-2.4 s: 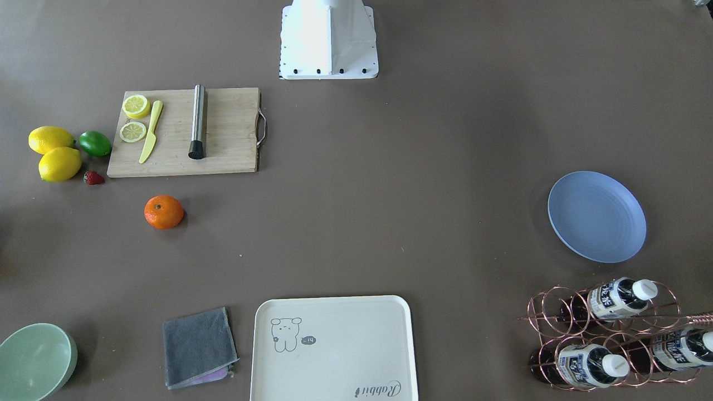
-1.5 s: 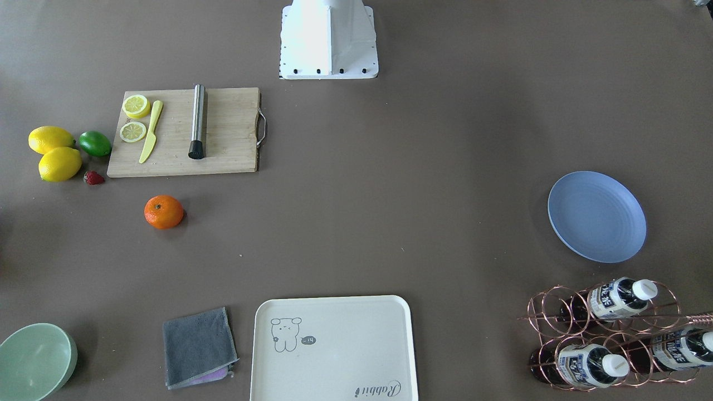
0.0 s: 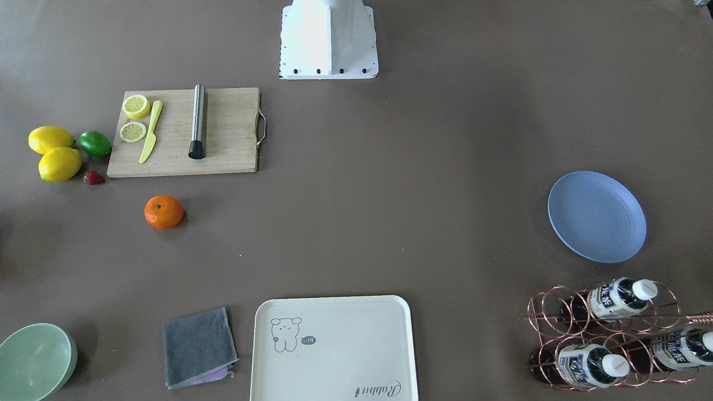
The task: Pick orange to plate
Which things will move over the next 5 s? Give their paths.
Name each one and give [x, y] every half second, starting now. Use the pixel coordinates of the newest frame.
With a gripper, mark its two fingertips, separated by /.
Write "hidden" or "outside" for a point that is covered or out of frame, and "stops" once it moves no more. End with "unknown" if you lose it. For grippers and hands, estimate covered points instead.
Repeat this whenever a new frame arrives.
robot's left gripper: outside outside outside outside outside outside outside outside outside outside outside/[673, 190]

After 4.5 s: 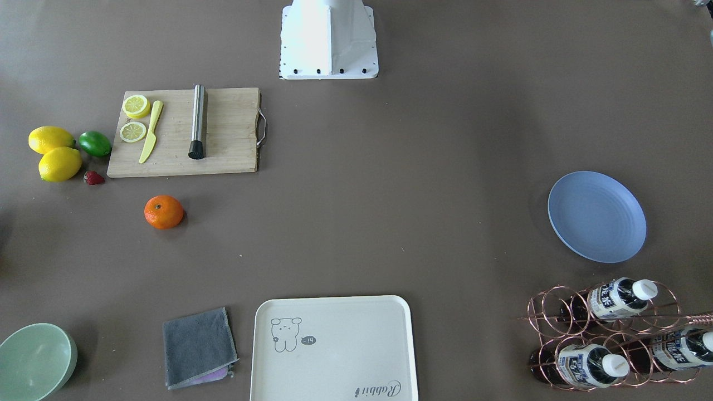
blue plate: [597, 216] [597, 216] [597, 216] [596, 214] [589, 205] [582, 195] [553, 188] [524, 181] [454, 176] [390, 174] [363, 180]
robot's left gripper: outside outside/[676, 188] [667, 210]/[631, 202] [652, 209]/[617, 200] [646, 208]/[619, 202] [629, 204]/[626, 203] [638, 198]/[637, 198] [598, 183]/[596, 183] [502, 170]/[500, 170] [424, 168]/[423, 168] [381, 170]/[379, 170]
robot's right gripper: outside outside outside outside outside outside outside outside outside [66, 223]/[20, 223] [105, 220]/[61, 220]

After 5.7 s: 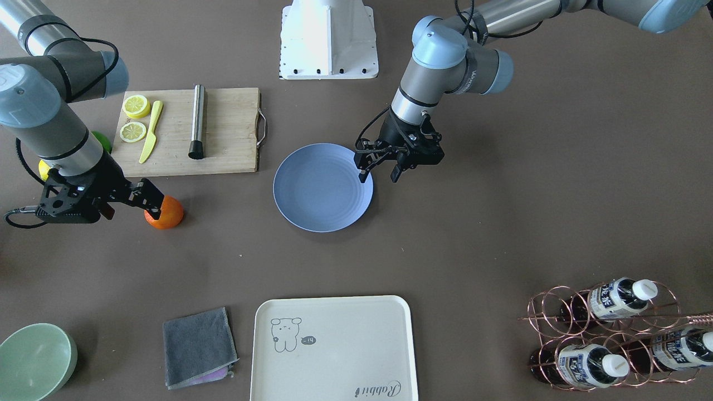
orange: [164, 212] [164, 212] [165, 212] [167, 213] [185, 208] [213, 200] [254, 194] [295, 188] [320, 184] stops
robot's left gripper: [391, 180]/[364, 180] [401, 182]/[365, 183] [401, 183]/[365, 184] [401, 183]/[365, 184] [406, 185]/[370, 185] [469, 204]/[429, 199] [580, 221]/[534, 215] [696, 217]/[642, 212] outside/[669, 211] outside/[671, 210] outside/[676, 193]
robot's right gripper: [157, 217]/[114, 217] [177, 223]/[135, 222] [182, 222]/[141, 221] [186, 220]/[148, 219] [196, 223]/[163, 223] [233, 208]/[199, 206] [298, 186]/[265, 185] [330, 186]/[300, 185] [337, 193]/[308, 193] [339, 188]/[298, 189] [255, 178]/[207, 177]

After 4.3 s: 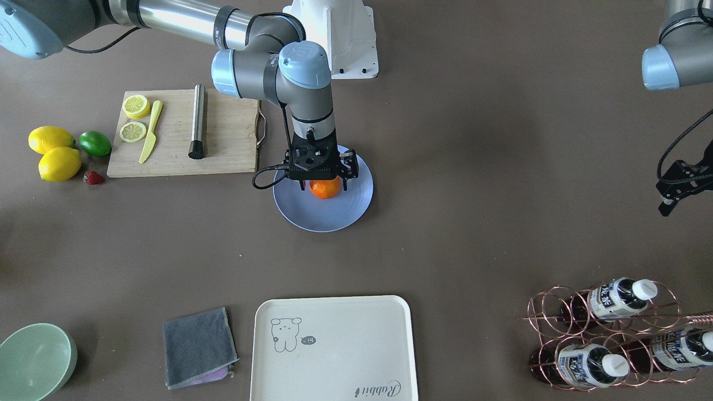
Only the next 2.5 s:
robot's left gripper: outside/[670, 211] outside/[671, 201] outside/[706, 177] outside outside outside
robot's right gripper: [345, 189]/[306, 189] [300, 179]/[254, 178] [124, 180]/[71, 183] outside outside outside

